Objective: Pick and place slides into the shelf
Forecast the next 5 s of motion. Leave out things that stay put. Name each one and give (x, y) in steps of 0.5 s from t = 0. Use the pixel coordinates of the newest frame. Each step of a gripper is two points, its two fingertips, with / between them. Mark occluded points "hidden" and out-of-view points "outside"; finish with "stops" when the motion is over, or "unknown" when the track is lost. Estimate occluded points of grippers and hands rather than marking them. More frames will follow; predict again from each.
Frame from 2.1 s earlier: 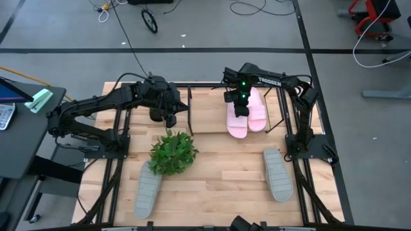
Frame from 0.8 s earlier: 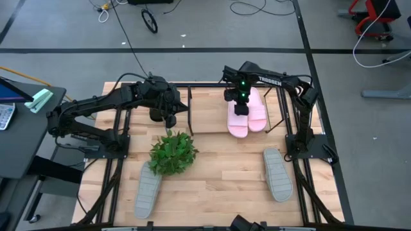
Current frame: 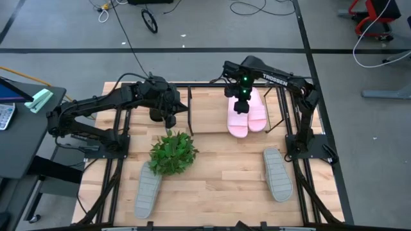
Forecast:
robot's left gripper: (188, 109)/(188, 110) (188, 109)/(188, 110) (187, 110)/(187, 110) (187, 110)/(187, 110) (187, 110)/(187, 110) (187, 110)/(187, 111) (187, 110)/(187, 111) (187, 110)/(187, 111) (182, 120)/(182, 120) (173, 124)/(173, 124) (163, 141)/(163, 141)
robot's right gripper: (239, 114)/(240, 109) (234, 114)/(235, 108) (221, 114)/(222, 108) (223, 116)/(223, 110) (230, 117)/(229, 111) (233, 117)/(233, 111) (234, 118)/(234, 111) (239, 118)/(240, 111) (249, 134)/(251, 127) (255, 144)/(258, 136) (264, 167)/(266, 158)

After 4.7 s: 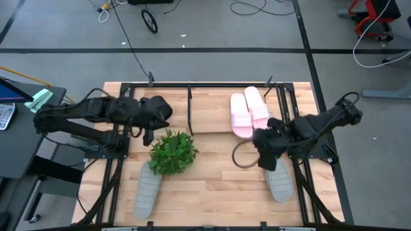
robot's left gripper: (168, 125)/(168, 125) (155, 156)/(155, 157) (136, 184)/(136, 184) (130, 184)/(130, 184) (132, 190)/(133, 191) (128, 189)/(130, 193) (129, 189)/(131, 193) (131, 185)/(137, 192) (138, 193)/(144, 197) (137, 195)/(143, 199) (140, 197)/(143, 200)
robot's right gripper: (258, 152)/(261, 143) (267, 181)/(269, 171) (258, 207)/(261, 198) (242, 206)/(245, 198) (238, 207)/(242, 199) stops

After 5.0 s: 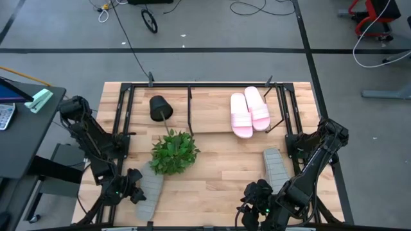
gray slide: (150, 191) (144, 194) (149, 182) (155, 169) (160, 157) (177, 141) (190, 125) (197, 116) (202, 112) (208, 110) (214, 104)
robot's left gripper: (140, 197)/(143, 200) (134, 204)/(136, 205) (128, 214)/(129, 215) (132, 194)/(133, 197) (155, 167)/(156, 170) (177, 154)/(178, 157) (194, 139)/(194, 141) (198, 127)/(197, 129) (204, 124)/(203, 125) (213, 123)/(212, 124) (213, 121)/(210, 123)
robot's right gripper: (237, 209)/(241, 202) (237, 209)/(241, 202) (238, 209)/(240, 202) (238, 209)/(240, 202) (236, 212)/(239, 205) (234, 196)/(237, 188) (242, 166)/(245, 158) (236, 153)/(241, 145) (222, 149)/(228, 137) (223, 152)/(229, 140) (223, 141)/(225, 139)

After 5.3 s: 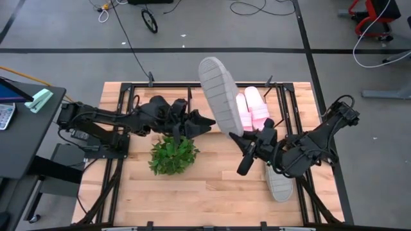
gray slide: (222, 97) (227, 81) (226, 76) (220, 90) (218, 101) (217, 101) (212, 97) (209, 95) (209, 100) (206, 106) (204, 109)
robot's left gripper: (215, 122)/(210, 127) (207, 131)/(201, 136) (174, 116)/(170, 122) (159, 115)/(156, 121) (157, 120)/(155, 125) (154, 122)/(153, 127) (155, 113)/(155, 118) (153, 103)/(155, 108) stops
robot's right gripper: (229, 132)/(231, 130) (239, 113)/(241, 111) (232, 105)/(234, 103) (228, 110)/(229, 108) (228, 117)/(229, 116) (225, 116)/(227, 114) (223, 111)/(224, 109) (222, 106)/(223, 104) (221, 110)/(222, 108) (217, 121)/(217, 119) (212, 130)/(213, 123)

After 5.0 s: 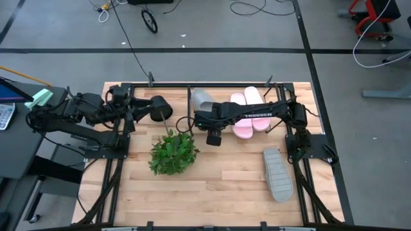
robot's left gripper: (153, 102)/(154, 107) (152, 103)/(154, 108) (152, 104)/(154, 109) (152, 103)/(154, 109) (155, 104)/(157, 110) (182, 117)/(185, 125) (196, 124)/(197, 132) (196, 129)/(197, 136) (196, 126)/(197, 133) (195, 123)/(197, 131) (195, 121)/(197, 128)
robot's right gripper: (212, 130)/(213, 123) (210, 134)/(211, 127) (221, 130)/(221, 124) (226, 139)/(227, 134) (251, 167)/(253, 161) (283, 207)/(282, 199) (290, 213)/(285, 199) (290, 204)/(285, 187) (294, 205)/(289, 189) (295, 201)/(291, 186) (294, 198)/(290, 184)

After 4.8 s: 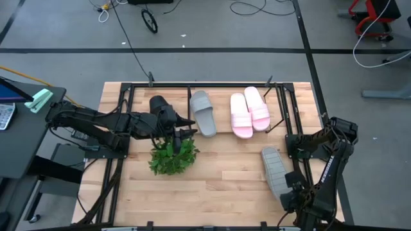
robot's right gripper: (295, 201)/(290, 186) (292, 201)/(286, 188) (285, 199)/(281, 186) (281, 196)/(281, 193) (268, 196)/(268, 195) (265, 204)/(266, 198) (280, 206)/(287, 202) (282, 186)/(289, 183) (277, 187)/(288, 183) (271, 190)/(286, 182) (265, 196)/(276, 184)

